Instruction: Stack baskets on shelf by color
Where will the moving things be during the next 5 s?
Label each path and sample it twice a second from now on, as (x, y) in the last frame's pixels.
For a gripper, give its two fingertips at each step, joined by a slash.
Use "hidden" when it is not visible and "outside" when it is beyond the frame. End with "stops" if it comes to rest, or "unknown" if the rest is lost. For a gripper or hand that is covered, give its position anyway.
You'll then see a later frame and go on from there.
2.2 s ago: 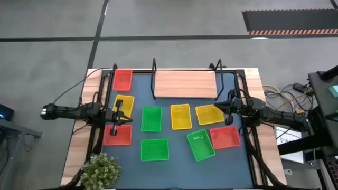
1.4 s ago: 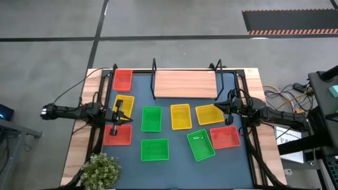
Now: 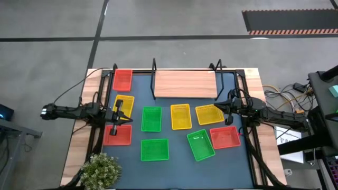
robot's left gripper: (134, 122)/(134, 122) (134, 122)/(134, 122) (130, 117)/(130, 117) (122, 113)/(122, 113) (118, 105)/(118, 105) (147, 106)/(147, 106) (176, 120)/(176, 120) (177, 129)/(177, 129) (183, 124)/(183, 129) (183, 126)/(183, 132) (183, 128)/(183, 129)
robot's right gripper: (213, 106)/(213, 106) (213, 106)/(213, 106) (213, 106)/(213, 106) (213, 105)/(213, 105) (218, 102)/(218, 102) (223, 99)/(223, 99) stops

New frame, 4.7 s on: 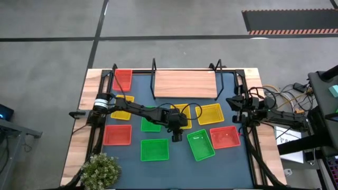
yellow plastic basket: (181, 117) (181, 116) (180, 102) (173, 84) (168, 79) (166, 80) (165, 80) (164, 79) stops
robot's left gripper: (183, 126)/(183, 131) (183, 128)/(183, 128) (181, 111)/(181, 111) (172, 91)/(172, 91) (168, 89)/(168, 89) (168, 88)/(168, 90) (177, 84)/(177, 86) (182, 87)/(182, 87) (175, 89)/(175, 89) (167, 77)/(167, 77) (169, 83)/(169, 83)

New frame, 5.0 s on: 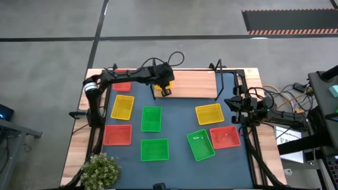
robot's left gripper: (169, 83)/(169, 83) (171, 86)/(171, 86) (176, 86)/(176, 86) (180, 116)/(180, 116) (166, 112)/(166, 112) (153, 105)/(153, 105) (148, 105)/(148, 105) (143, 103)/(143, 103) stops
robot's right gripper: (220, 101)/(220, 101) (220, 101)/(220, 101) (220, 101)/(220, 101) (219, 104)/(219, 104) (203, 114)/(203, 114) (183, 120)/(183, 120) (162, 122)/(162, 122) (152, 126)/(151, 121) (148, 133)/(148, 127) (149, 132)/(149, 130) (153, 131)/(153, 130)

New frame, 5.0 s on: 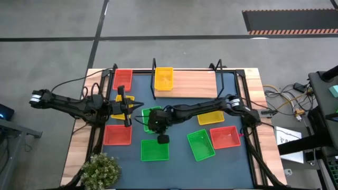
green plastic basket: (153, 119) (170, 112) (185, 88) (185, 85) (185, 82) stops
robot's right gripper: (153, 131)/(153, 130) (173, 123)/(173, 123) (182, 98)/(182, 98) (181, 90)/(181, 90) (181, 90)/(181, 90) (182, 89)/(182, 89) (183, 90)/(183, 87) (191, 88)/(191, 85) (198, 74)/(198, 74) (196, 75)/(196, 75) (194, 72)/(194, 72)

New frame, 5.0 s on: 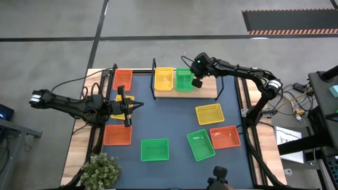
yellow plastic basket: (123, 107) (123, 107) (123, 107) (123, 107) (123, 107) (123, 107) (123, 107) (123, 107) (122, 107) (126, 108) (148, 110)
robot's left gripper: (144, 104)/(144, 104) (144, 104)/(144, 104) (146, 104)/(146, 104) (156, 107)/(156, 107) (163, 109)/(163, 109) (139, 113)/(139, 113) (126, 115)/(126, 119) (123, 117)/(123, 121) (122, 119)/(122, 120) (123, 116)/(123, 116) (133, 126)/(133, 126)
robot's right gripper: (194, 72)/(194, 72) (190, 72)/(190, 72) (188, 105)/(188, 105) (190, 119)/(190, 119) (203, 107)/(203, 107) (206, 106)/(206, 106) stops

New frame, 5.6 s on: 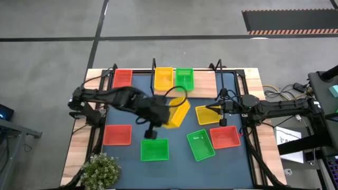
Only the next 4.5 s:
yellow plastic basket: (175, 112) (174, 80) (170, 72) (166, 71) (164, 75) (164, 76) stops
robot's left gripper: (169, 122)/(169, 122) (174, 90)/(174, 90) (168, 84)/(168, 84) (165, 82)/(165, 82) (163, 85)/(163, 85) (165, 87)/(165, 87) (166, 88)/(166, 91) (174, 83)/(174, 86) (187, 103)/(187, 103) (184, 120)/(184, 120)

